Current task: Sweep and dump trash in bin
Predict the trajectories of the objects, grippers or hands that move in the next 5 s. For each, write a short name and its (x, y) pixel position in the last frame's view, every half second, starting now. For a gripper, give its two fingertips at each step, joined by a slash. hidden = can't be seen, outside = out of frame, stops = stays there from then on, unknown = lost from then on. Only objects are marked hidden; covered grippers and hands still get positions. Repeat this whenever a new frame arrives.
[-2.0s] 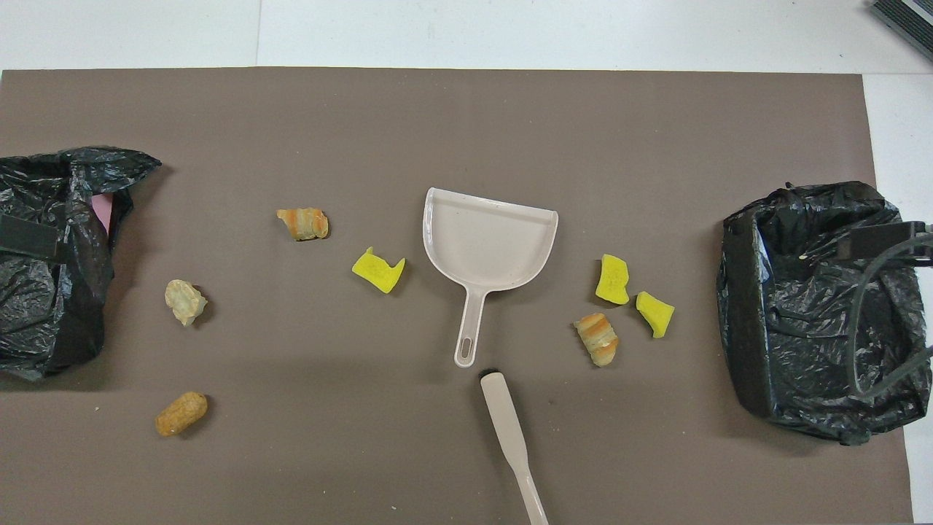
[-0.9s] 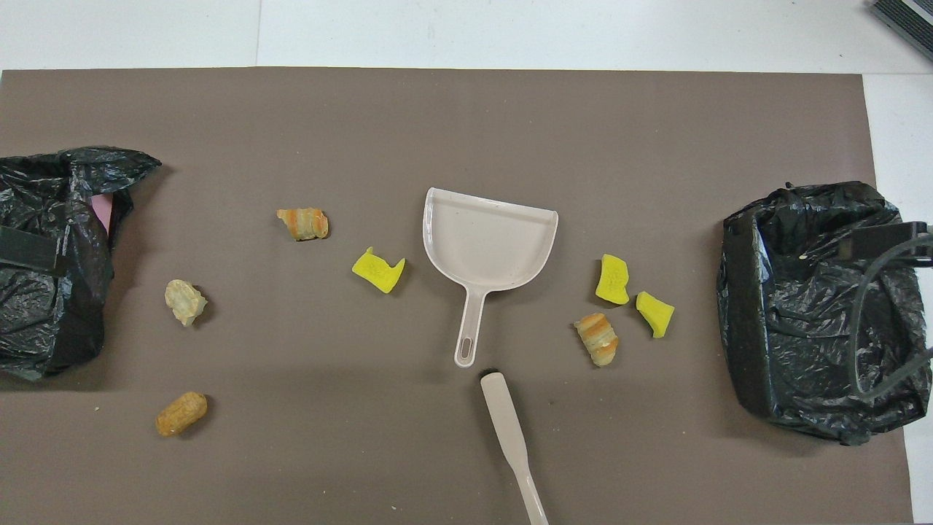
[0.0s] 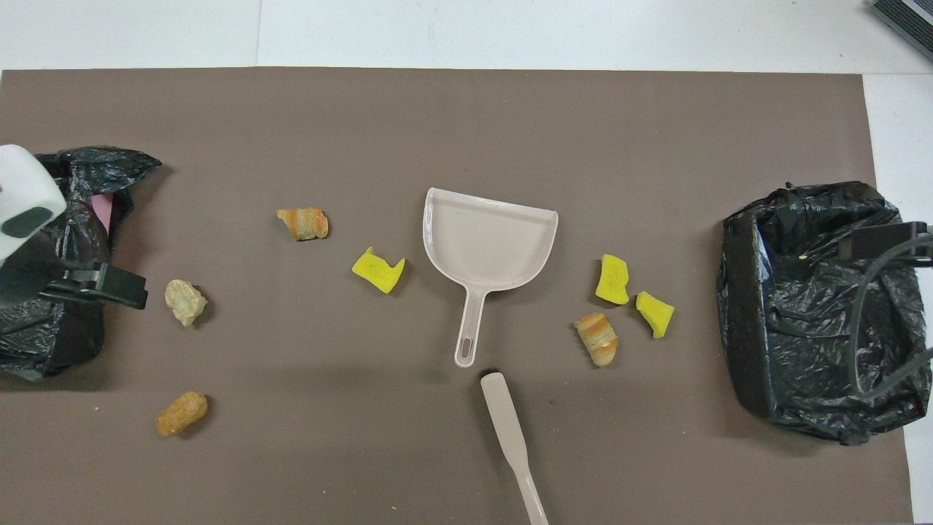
beige hand brush: (518, 454) (518, 454) (518, 454) (518, 454) (518, 454) (518, 454) (503, 454) (467, 456) (384, 431) (297, 406) (232, 400)
robot's left gripper: (137, 298)/(59, 293) (264, 334)/(193, 329) (397, 384)/(330, 389) (516, 441)/(457, 456) (554, 488)/(501, 503) (555, 483)/(503, 498) (541, 486)/(522, 491) (495, 487)/(481, 494) (413, 463)/(399, 473) (327, 420)/(314, 432) (263, 410)/(249, 422)
robot's right gripper: outside/(846, 250) outside/(846, 250) outside/(846, 250) outside/(846, 250) outside/(846, 250) outside/(846, 250) outside/(846, 250) outside/(846, 250) outside/(846, 250) (930, 275)/(844, 269) (794, 276)/(714, 281)

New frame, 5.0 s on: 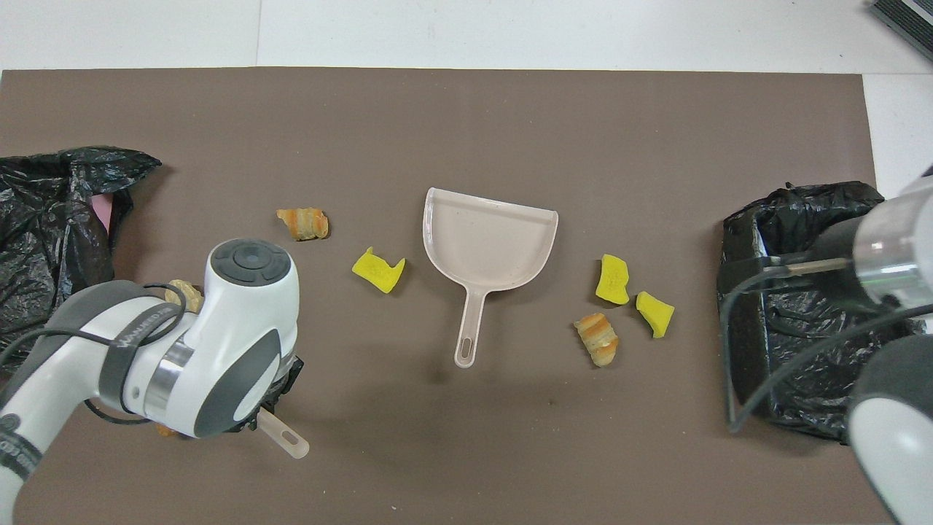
beige dustpan: (487, 254) (487, 254) (487, 254) (486, 253) (481, 235) (494, 218) (495, 246) (476, 269) (462, 275) stops
beige hand brush: (233, 398) (185, 456) (172, 451) (207, 392) (213, 334) (163, 314) (155, 350) (214, 364) (273, 347) (348, 333) (416, 333)
pale pastry piece: (185, 302) (185, 302) (185, 302) (188, 288) hidden (192, 296) (200, 293) (237, 284) (290, 262) (340, 238) (346, 237)
golden brown nugget: (181, 413) hidden (184, 413) (220, 359) (239, 335) (241, 334) (243, 334) (255, 333) (299, 316) (371, 301) (457, 285)
notched yellow sponge piece: (379, 270) (379, 270) (379, 270) (379, 270) (379, 270) (379, 270) (379, 270) (379, 270) (379, 270) (398, 262) (451, 253)
robot's left gripper: (266, 409)/(252, 421) (220, 461)/(204, 473) (199, 475)/(181, 486) (235, 418)/(220, 427) (247, 347)/(230, 355) (161, 338)/(143, 342) (157, 386)/(140, 388) (221, 390)/(204, 395) (290, 374)/(275, 379) (362, 356)/(347, 359) (438, 365)/(423, 366)
robot's right gripper: (802, 276)/(722, 281) (572, 296)/(507, 290) (495, 320)/(440, 314) (486, 326)/(439, 321) (480, 307)/(461, 307) (553, 263)/(538, 276) (577, 247)/(575, 266) (557, 258)/(557, 277) (535, 270)/(534, 289) stops

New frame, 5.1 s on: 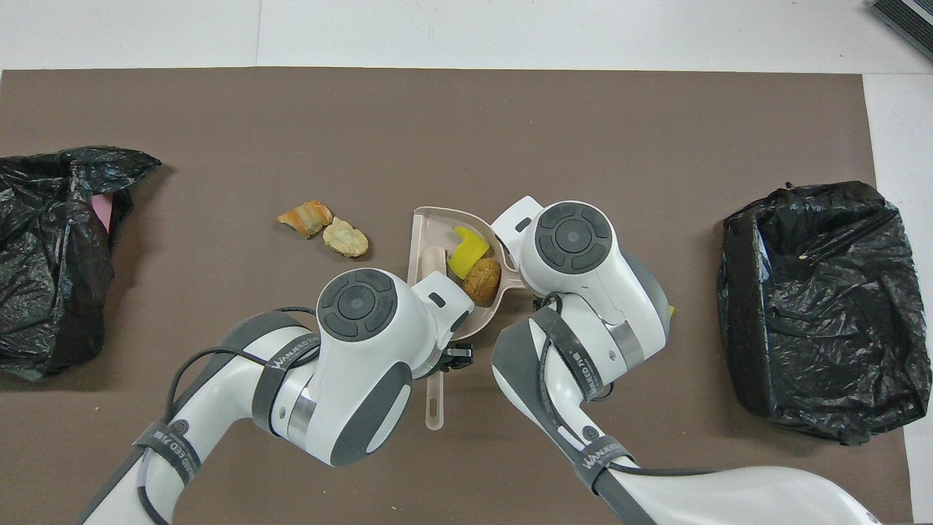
beige dustpan: (462, 274) (462, 274) (461, 274) (461, 274) (461, 274) (461, 274) (530, 251) (670, 231) (844, 274) (910, 319) (900, 340)
beige hand brush: (434, 334) (337, 287) (264, 254) (302, 271) (373, 307) (377, 315) (327, 321) (361, 379) (400, 413) stops
striped croissant piece: (305, 217) (305, 217) (308, 218) (355, 228) (431, 241) (442, 239) (510, 215) (642, 190) (801, 234) (863, 279) (810, 298)
pale pastry piece: (345, 238) hidden (344, 239) (374, 253) (432, 288) (451, 313) (514, 293) (642, 279) (810, 325) (884, 366) (799, 378)
golden brown nugget: (481, 280) (472, 276) (472, 276) (472, 276) (474, 281) (477, 293) (545, 273) (681, 258) (851, 303) (922, 341) (831, 349)
notched yellow sponge piece: (468, 251) (459, 244) (459, 244) (460, 244) (466, 248) (476, 255) (546, 233) (685, 213) (851, 255) (913, 293) (861, 310)
robot's left gripper: (445, 362)/(430, 363) (349, 316)/(333, 317) (231, 272)/(215, 270) (294, 292)/(279, 288) (406, 359)/(392, 353) (381, 344)/(367, 341) (314, 338)/(298, 338) (373, 404)/(357, 406) (415, 439)/(400, 442) (415, 397)/(363, 411) (331, 308)/(273, 312)
robot's right gripper: (540, 270)/(539, 289) (541, 273)/(539, 292) (541, 276)/(539, 295) (541, 276)/(539, 295) (541, 276)/(539, 295) (542, 276)/(539, 294) (591, 248)/(586, 267) (773, 246)/(767, 269) outside outside outside

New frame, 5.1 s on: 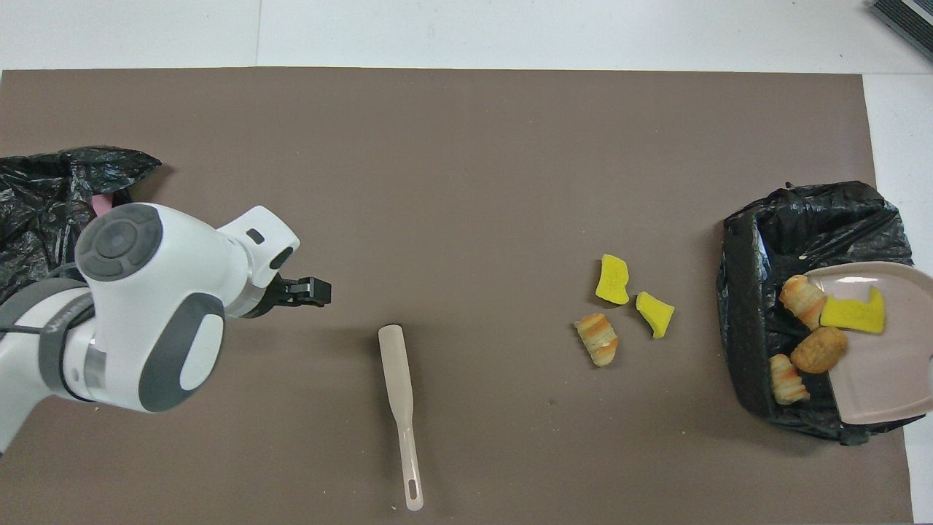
beige dustpan: (898, 343) (916, 344) (922, 345) (913, 342) (913, 334) (849, 285) (698, 243) (550, 217) (446, 204) (416, 198) (414, 200)
notched yellow sponge piece: (854, 312) (867, 312) (867, 317) (828, 329) (805, 335) hidden hidden hidden (805, 335) stops
robot's left gripper: (319, 297)/(262, 301) (223, 242)/(164, 245) (137, 232)/(72, 234) (97, 232)/(24, 236) (75, 241)/outside (77, 244)/outside (75, 259)/outside (64, 260)/outside stops
robot's right gripper: outside outside outside outside outside outside (760, 325)/(736, 337) (564, 285)/(542, 289) (445, 271)/(426, 273) (426, 262)/(404, 263) (439, 294)/(378, 301)

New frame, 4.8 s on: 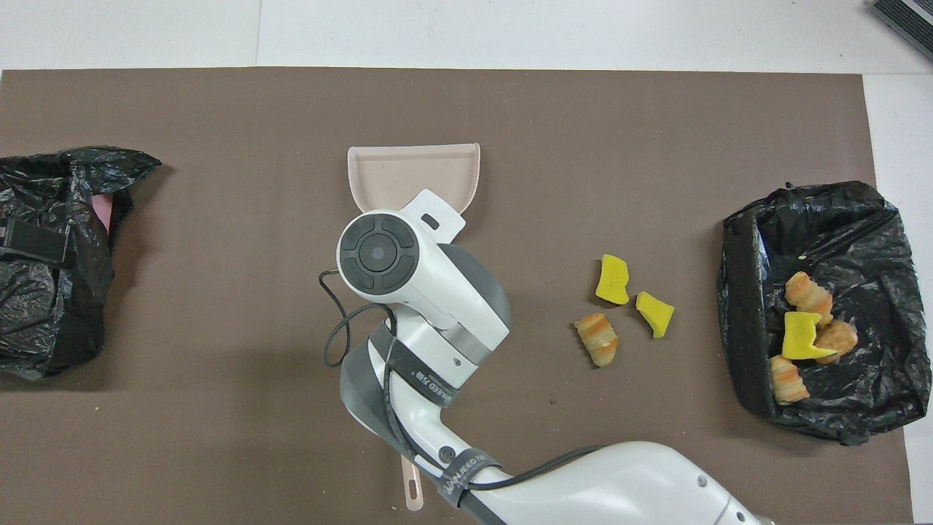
beige dustpan: (414, 200) (414, 200) (414, 200) (414, 200) (414, 200) (414, 200) (414, 199) (415, 195) (389, 183) (338, 170) (331, 197)
beige hand brush: (401, 413) (401, 413) (401, 413) (401, 413) (402, 413) (405, 409) (429, 391) (528, 358) (628, 314) (695, 319) (681, 346)
robot's left gripper: (65, 260)/outside (71, 259)/outside (174, 238)/(99, 230) (279, 221)/(214, 210) (398, 226)/(343, 220) (430, 239)/(377, 236) (431, 253)/(390, 249) (417, 255)/(400, 254) (380, 249)/(362, 245) (297, 237)/(279, 228) (255, 246)/(244, 229)
robot's right gripper: (429, 265)/(390, 268) (442, 354)/(379, 365) (438, 436)/(380, 455) (436, 448)/(387, 466) (433, 451)/(392, 466) (420, 452)/(404, 457) (447, 436)/(431, 441) (553, 402)/(537, 407) (647, 359)/(630, 363) (717, 354)/(700, 358) (703, 386)/(687, 390)

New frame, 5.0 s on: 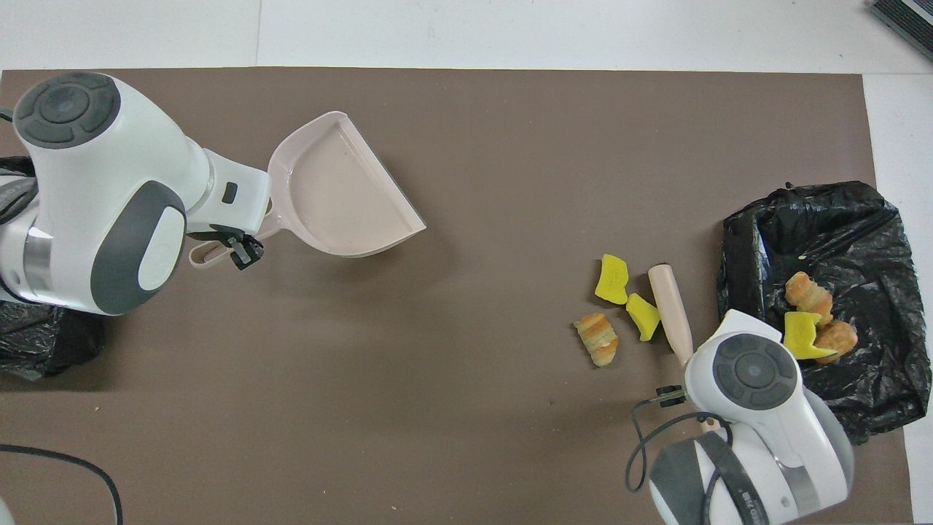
beige dustpan: (329, 195) (368, 257) (411, 315) (430, 343) (431, 346) (430, 346) (430, 346) (424, 351) (414, 333) (412, 319) (415, 321)
beige hand brush: (684, 346) (604, 367) (551, 379) (501, 379) (530, 377) (595, 435) (528, 440) (480, 414) (519, 378) (569, 313) (535, 323)
yellow sponge piece: (612, 279) (561, 273) (536, 273) (527, 275) (526, 276) (526, 276) (526, 276) (526, 276) (526, 276) (518, 281) (489, 298)
small yellow sponge piece: (643, 316) (568, 342) (516, 354) (429, 324) (418, 319) (417, 318) (418, 318) (427, 314) (413, 300) (401, 289) (404, 291)
striped croissant piece: (596, 338) (555, 368) (521, 391) (515, 397) (512, 401) (513, 402) (501, 397) (439, 352) (430, 334) (426, 319) (428, 321)
robot's left gripper: (255, 245)/(245, 229) (281, 277)/(278, 259) (331, 322)/(331, 303) (355, 351)/(356, 332) (354, 349)/(355, 331) (352, 349)/(353, 330) (351, 350)/(352, 331) (347, 352)/(348, 334) (337, 344)/(336, 326) (337, 351)/(332, 333) (341, 353)/(336, 336)
robot's right gripper: (706, 385)/(690, 389) (617, 411)/(602, 414) (567, 425)/(552, 428) (512, 427)/(497, 428) (558, 421)/(542, 423) (609, 492)/(592, 493) (539, 499)/(523, 499) (487, 468)/(472, 467) (532, 432)/(517, 435) (624, 332)/(609, 339) (576, 345)/(563, 354)

